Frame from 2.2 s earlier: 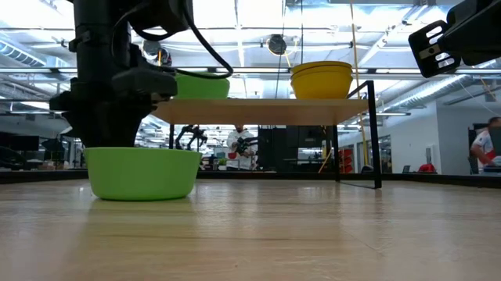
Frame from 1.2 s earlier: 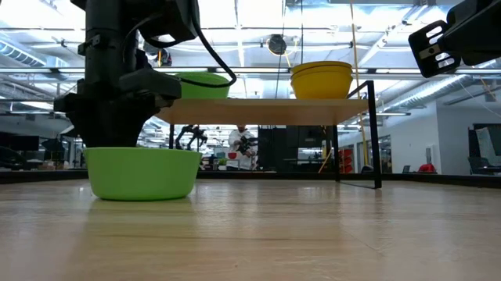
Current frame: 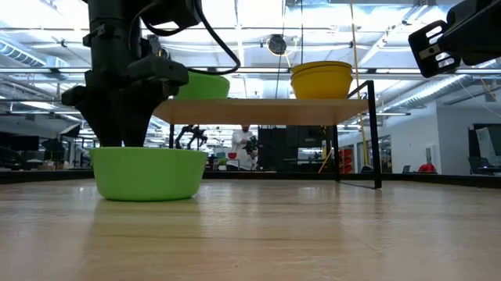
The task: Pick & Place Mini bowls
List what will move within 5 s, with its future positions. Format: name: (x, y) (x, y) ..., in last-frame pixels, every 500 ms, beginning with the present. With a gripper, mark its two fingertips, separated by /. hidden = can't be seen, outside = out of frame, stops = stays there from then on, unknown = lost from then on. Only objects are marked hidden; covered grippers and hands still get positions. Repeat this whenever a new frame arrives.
green mini bowl: (148, 173) (148, 173) (150, 173) (157, 126) (167, 66) (180, 2) hidden hidden (207, 19) (202, 43) (197, 68)
robot's left gripper: (117, 161)/(134, 159) (118, 160)/(134, 158) (123, 160)/(124, 159) (131, 147)/(131, 147) (147, 64)/(147, 64) outside outside outside (183, 30)/(183, 30) (173, 55)/(173, 55) (176, 64)/(176, 64)
robot's right gripper: (452, 28)/(452, 28) (452, 28)/(452, 28) (452, 28)/(452, 28) (453, 28)/(452, 28) (452, 26)/(452, 26) (449, 20)/(448, 20) (437, 25)/(437, 26) (453, 21)/(452, 21) stops

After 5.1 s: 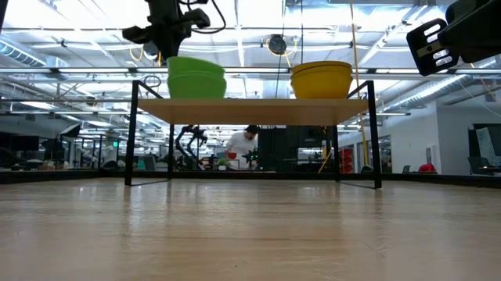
green mini bowl: (196, 73) (194, 71) (192, 70) (188, 70) (178, 76) (190, 83) (198, 86) stops
green mini bowl: (196, 87) (193, 83) (190, 79) (185, 76) (175, 79) (188, 86) (198, 89) (202, 90) stops
robot's left gripper: (174, 67)/(174, 67) (169, 80)/(169, 80) (161, 94)/(161, 94) (162, 90)/(162, 90) (170, 65)/(170, 65) (177, 47)/(178, 46) (198, 11)/(198, 11) (158, 5)/(158, 5) (129, 28)/(128, 28) (79, 32)/(78, 32) (90, 51)/(90, 51)
robot's right gripper: (453, 22)/(452, 22) (453, 22)/(452, 22) (452, 22)/(452, 22) (452, 22)/(452, 23) (452, 22)/(452, 22) (452, 22)/(452, 22) (453, 23)/(453, 23) outside (460, 5)/(460, 5) outside outside

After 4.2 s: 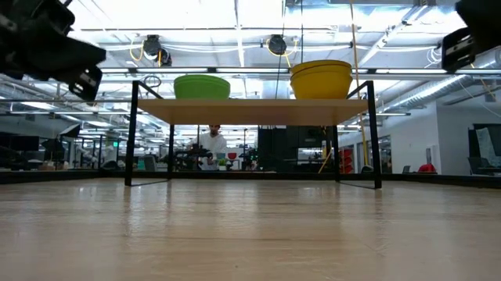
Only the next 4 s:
robot's left gripper: (106, 49)/(106, 48) (87, 46)/(87, 45) (90, 51)/(90, 51) stops
robot's right gripper: (470, 11)/(470, 11) outside outside outside outside outside stops

